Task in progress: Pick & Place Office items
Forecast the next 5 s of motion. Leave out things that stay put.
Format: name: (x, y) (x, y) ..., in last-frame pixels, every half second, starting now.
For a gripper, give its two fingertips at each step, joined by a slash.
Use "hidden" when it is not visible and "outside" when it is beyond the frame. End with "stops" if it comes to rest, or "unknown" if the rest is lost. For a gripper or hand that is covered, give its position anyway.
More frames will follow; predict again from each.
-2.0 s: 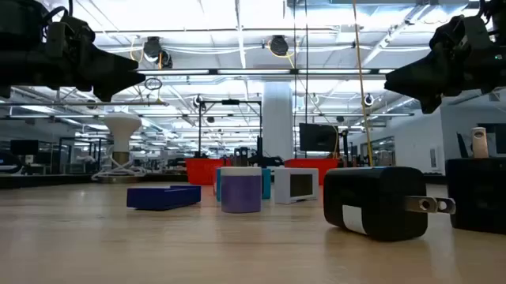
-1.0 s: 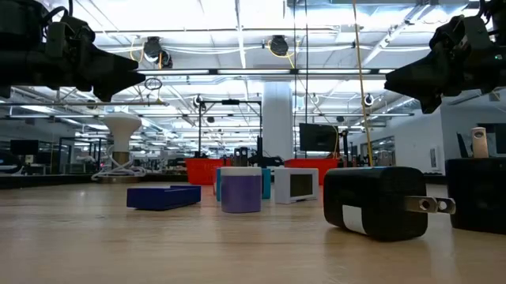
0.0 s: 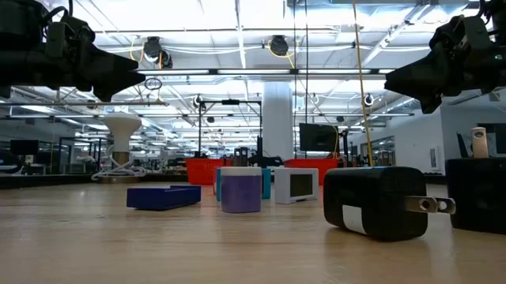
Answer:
robot's right gripper: (386, 110)/(384, 114) (386, 109)/(384, 114) (386, 108)/(384, 113) (386, 106)/(384, 113) (389, 90)/(384, 101) (393, 121)/(375, 131) (362, 150)/(348, 150) (352, 182)/(336, 176) (356, 186)/(339, 181) (354, 191)/(338, 184) (349, 204)/(334, 196)

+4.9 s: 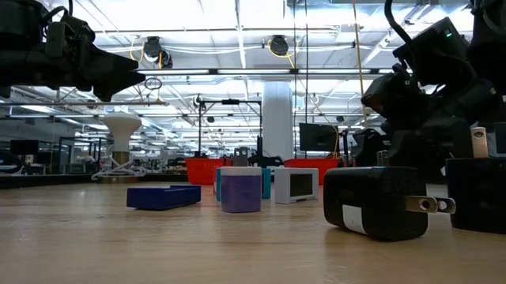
robot's right gripper: (349, 202)/(334, 194) (347, 205)/(332, 197) (346, 204)/(333, 197) (344, 203)/(334, 197) (341, 197)/(329, 191) (342, 198)/(330, 192) (346, 188)/(334, 183) (351, 194)/(338, 189) (349, 193)/(339, 189) (349, 193)/(339, 189) (345, 187)/(336, 184)

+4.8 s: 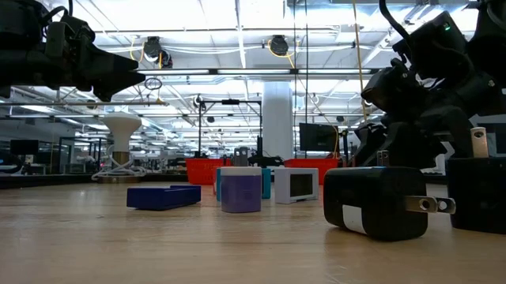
green plug adapter: (349, 181) (346, 179) (344, 176) (330, 149) (294, 109) (283, 108) (283, 122) (294, 145) (298, 157) stops
robot's right gripper: (348, 191)/(338, 187) (346, 188)/(337, 185) (344, 186)/(336, 183) (330, 158)/(323, 158) (296, 109)/(293, 115) (259, 98)/(261, 102) (287, 123)/(292, 125) (293, 151)/(299, 151) (295, 159)/(301, 159) stops

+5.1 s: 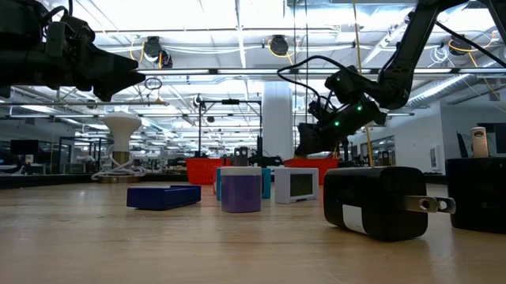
robot's right gripper: (296, 159)/(303, 159) (300, 166)/(306, 166) (302, 170)/(308, 170) (301, 169)/(308, 168) (297, 156)/(304, 155) (280, 92)/(281, 92) (359, 98)/(337, 102) (398, 198)/(357, 181) (379, 207)/(340, 188) (394, 211)/(359, 198) (396, 212)/(361, 198)

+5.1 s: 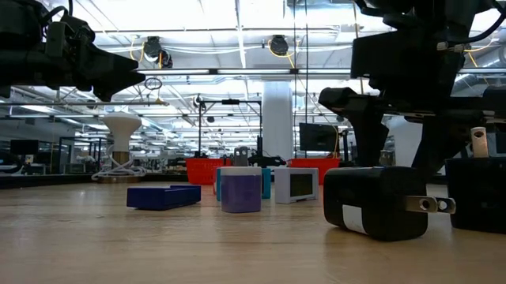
teal plug adapter: (385, 182) (389, 182) (395, 182) (382, 182) (369, 182) (362, 181) stops
robot's right gripper: (397, 212)/(360, 198) (407, 191)/(367, 183) (414, 190)/(373, 183) (414, 190)/(376, 184) (364, 181)/(337, 169) (375, 184)/(349, 175) (361, 182)/(343, 175) (362, 183)/(345, 178) (364, 188)/(350, 183) (368, 190)/(354, 185) (366, 190)/(355, 186)

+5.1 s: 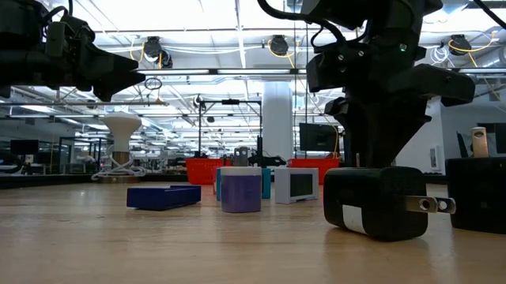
teal plug adapter: (364, 181) (330, 152) (295, 123) (304, 133) (313, 144) (320, 152) hidden hidden hidden hidden hidden
robot's right gripper: (367, 190)/(355, 186) (348, 155)/(338, 156) (297, 125)/(294, 127) (290, 109)/(292, 110) (308, 140)/(310, 139) (321, 161)/(323, 160) (327, 168)/(328, 167) (328, 174)/(330, 173) (325, 169)/(327, 167) (328, 106)/(331, 111) (347, 89)/(341, 100)

